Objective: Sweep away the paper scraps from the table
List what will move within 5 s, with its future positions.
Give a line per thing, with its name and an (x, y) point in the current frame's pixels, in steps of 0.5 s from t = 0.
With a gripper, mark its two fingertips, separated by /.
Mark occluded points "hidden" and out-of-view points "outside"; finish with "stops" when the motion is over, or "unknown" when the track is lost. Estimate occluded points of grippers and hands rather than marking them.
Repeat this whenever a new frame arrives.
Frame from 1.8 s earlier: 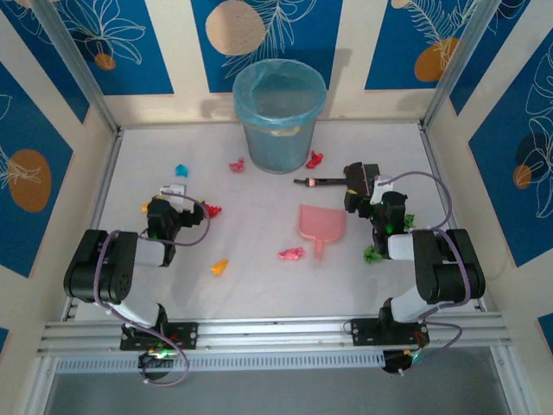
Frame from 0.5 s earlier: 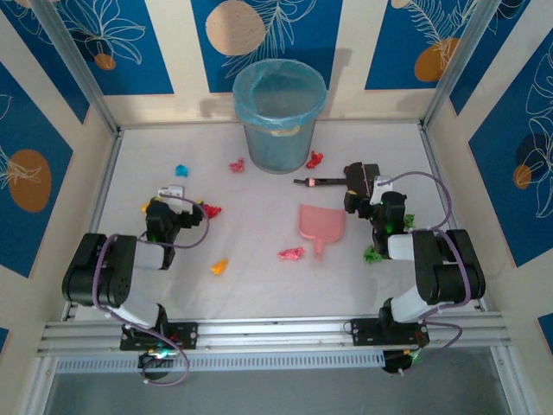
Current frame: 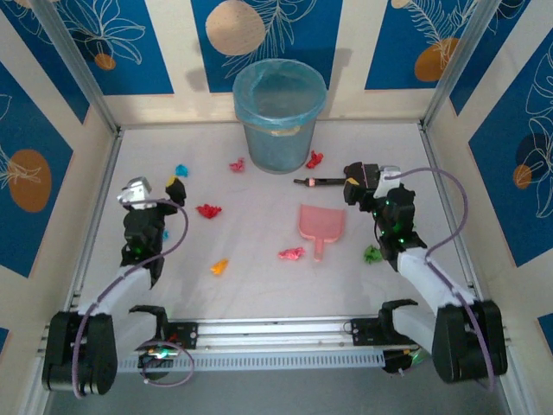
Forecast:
robot's left gripper: (142, 186)/(171, 177) (145, 201)/(164, 185) (203, 179)/(224, 176) (260, 214)/(284, 218) (251, 229)/(278, 237) (249, 231)/(277, 238) (246, 231)/(274, 238) (245, 229)/(272, 237) (244, 228)/(271, 236) (243, 226)/(271, 234) (241, 224)/(267, 232)
robot's right gripper: (352, 180)/(382, 180) (374, 196)/(396, 216) (344, 234)/(370, 252) (339, 242)/(366, 256) (337, 212)/(354, 227) (333, 179)/(342, 196) (330, 175)/(337, 191) (331, 176)/(336, 190) (333, 182)/(337, 191) (344, 189)/(346, 194) (348, 192)/(352, 196)

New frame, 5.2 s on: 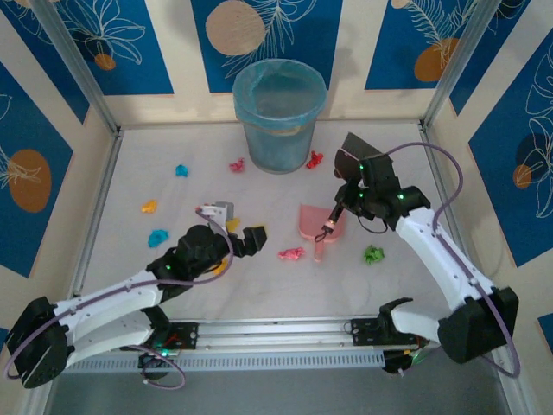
dark brown hand brush: (353, 174) (317, 201) (313, 210) (311, 213) (286, 211) (251, 207) (247, 209) (247, 209) (247, 210) (259, 209) (299, 201)
robot's left gripper: (240, 220)/(264, 225) (267, 197)/(289, 197) (295, 212)/(306, 207) (301, 208)/(304, 206) (278, 208)/(281, 204) (239, 210)/(240, 205) (234, 212)/(235, 206) (234, 211)/(235, 206) (233, 211)/(234, 205) (227, 213)/(235, 184) (226, 222)/(241, 222)
robot's right gripper: (340, 197)/(345, 200) (315, 227)/(321, 227) (312, 235)/(317, 235) (310, 237)/(316, 237) (316, 230)/(337, 233) (300, 247)/(320, 244) (276, 241)/(297, 235) (273, 233)/(286, 231) (274, 231)/(281, 230) (282, 229)/(290, 229) (321, 226)/(330, 228)

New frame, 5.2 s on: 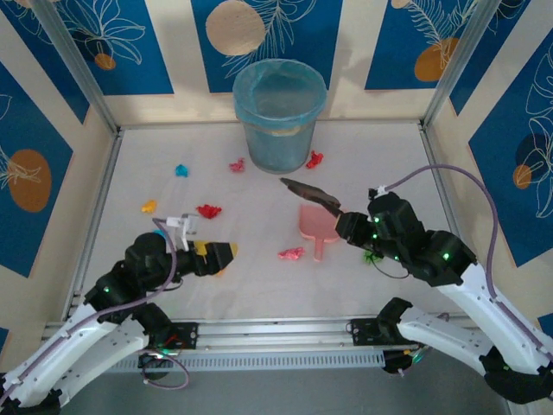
dark brown hand brush: (318, 198) (348, 190) (371, 188) (378, 196) (379, 199) (376, 197) (372, 198) stops
pink dustpan: (321, 227) (321, 227) (321, 227) (321, 227) (321, 227) (331, 225) (338, 220) (337, 214) (338, 211) (337, 208) (337, 205)
robot's left gripper: (218, 244)/(236, 245) (237, 258)/(257, 260) (298, 227)/(320, 239) (303, 244)/(323, 260) (312, 243)/(333, 260) (313, 247)/(327, 259) (314, 240)/(320, 246) (301, 226)/(315, 239) (310, 224)/(320, 234) (305, 230)/(315, 240) (308, 232)/(313, 237)
robot's right gripper: (340, 221)/(349, 224) (362, 211)/(371, 216) (389, 198)/(396, 206) (389, 209)/(397, 217) (389, 212)/(397, 219) (387, 208)/(394, 215) (385, 208)/(392, 216) (380, 207)/(387, 216) stops

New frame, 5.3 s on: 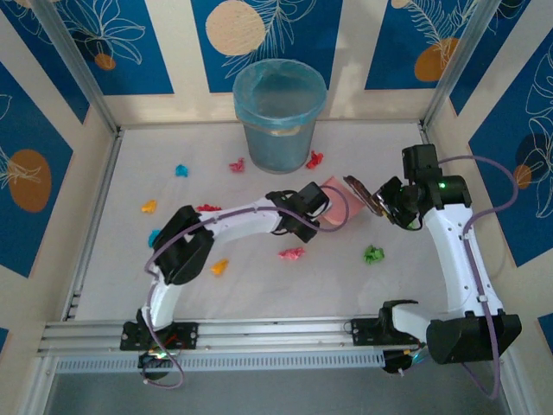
dark brown hand brush: (369, 197) (367, 188) (353, 193) (309, 204) (293, 228) (306, 225) (327, 200) (348, 175) (348, 178) (343, 188) (339, 196)
pink dustpan: (336, 203) (321, 205) (292, 204) (261, 218) (248, 230) (254, 235) (266, 235) (278, 235) (290, 233) (302, 231) (311, 229)
pink paper scrap: (291, 253) (291, 253) (291, 253) (291, 253) hidden hidden hidden (328, 214) stops
robot's left gripper: (306, 225)/(311, 230) (290, 226)/(295, 230) (257, 231)/(262, 236) (221, 251)/(227, 256) (212, 265)/(219, 269) (215, 269)/(221, 273) (226, 265)/(232, 269) (245, 256)/(250, 261) (264, 257)/(268, 262) (279, 247)/(284, 252) (271, 247)/(285, 264)
robot's right gripper: (378, 202)/(385, 210) (377, 193)/(384, 201) (364, 194)/(372, 202) (327, 194)/(335, 202) (318, 223)/(323, 232) (330, 224)/(334, 234) (349, 210)/(352, 220) (360, 194)/(362, 204) (368, 180)/(372, 190) (362, 188)/(368, 196) (357, 196)/(362, 204)

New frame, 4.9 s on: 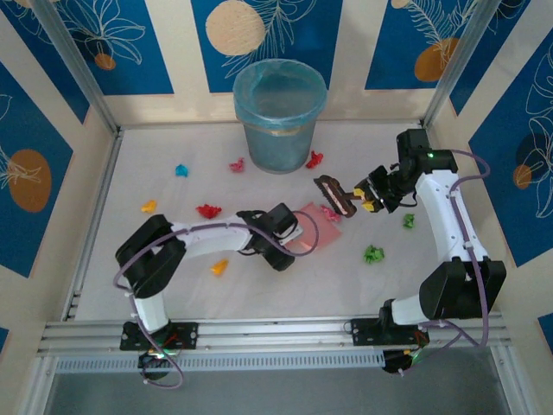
dark brown hand brush: (340, 196) (338, 197) (337, 199) (335, 201) (334, 202) (349, 182) (372, 174) (373, 191) (335, 210) (315, 219) (302, 223)
pink dustpan: (311, 229) (311, 229) (312, 229) (316, 228) (319, 227) (319, 224) (314, 210) (305, 169) (301, 125) (295, 93) (293, 71)
pink paper scrap: (329, 214) (329, 214) (329, 215) (330, 218) (331, 220) (326, 227) (318, 219) (306, 180) (297, 134) (286, 97) (280, 74)
robot's left gripper: (272, 245)/(286, 261) (275, 249)/(288, 264) (282, 243)/(293, 256) (290, 244)/(293, 247) (294, 241)/(297, 245) (293, 240)/(297, 244) (286, 233)/(290, 236) (267, 192)/(272, 196) (276, 137)/(282, 140) (274, 110)/(280, 110) (284, 96)/(287, 91)
robot's right gripper: (357, 195)/(363, 203) (356, 197)/(361, 205) (355, 198)/(361, 206) (355, 198)/(361, 206) (353, 203)/(359, 211) (353, 203)/(359, 211) (401, 183)/(408, 191) (383, 206)/(391, 213) (344, 224)/(353, 229) (322, 237)/(331, 241) (315, 237)/(324, 240)

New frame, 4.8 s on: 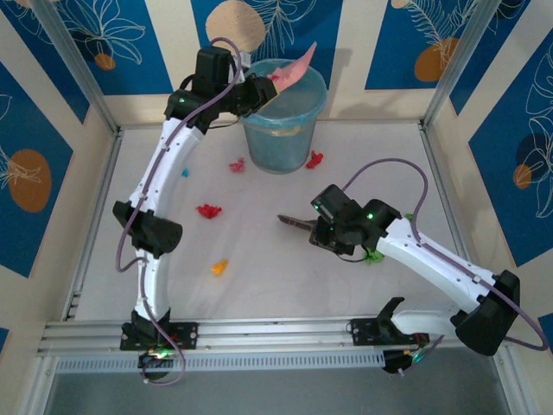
dark brown hand brush: (302, 225) (300, 221) (298, 218) (312, 206) (350, 179) (404, 145) (418, 179) (423, 206) (396, 213) (366, 202) (372, 181)
pink dustpan: (291, 73) (295, 68) (298, 62) (300, 63) (299, 75) (314, 126) (303, 197) (302, 238) (310, 237) stops
small green paper scrap: (409, 221) (409, 221) (409, 221) (409, 221) (409, 221) (409, 221) (409, 221) (408, 222) (390, 220) (358, 218) (348, 220)
robot's left gripper: (275, 97)/(279, 93) (287, 84)/(288, 79) (286, 82)/(287, 76) (285, 79)/(285, 73) (272, 93)/(273, 89) (280, 154)/(283, 154) (274, 234)/(278, 237) (279, 247)/(283, 250) (285, 249)/(289, 253) stops
robot's right gripper: (317, 239)/(326, 242) (313, 236)/(322, 239) (308, 232)/(318, 235) (310, 233)/(319, 236) (338, 222)/(347, 227) (407, 170)/(414, 179) (429, 178)/(435, 187) (427, 208)/(433, 217) (396, 212)/(402, 221) (354, 211)/(361, 220) (371, 186)/(378, 195)

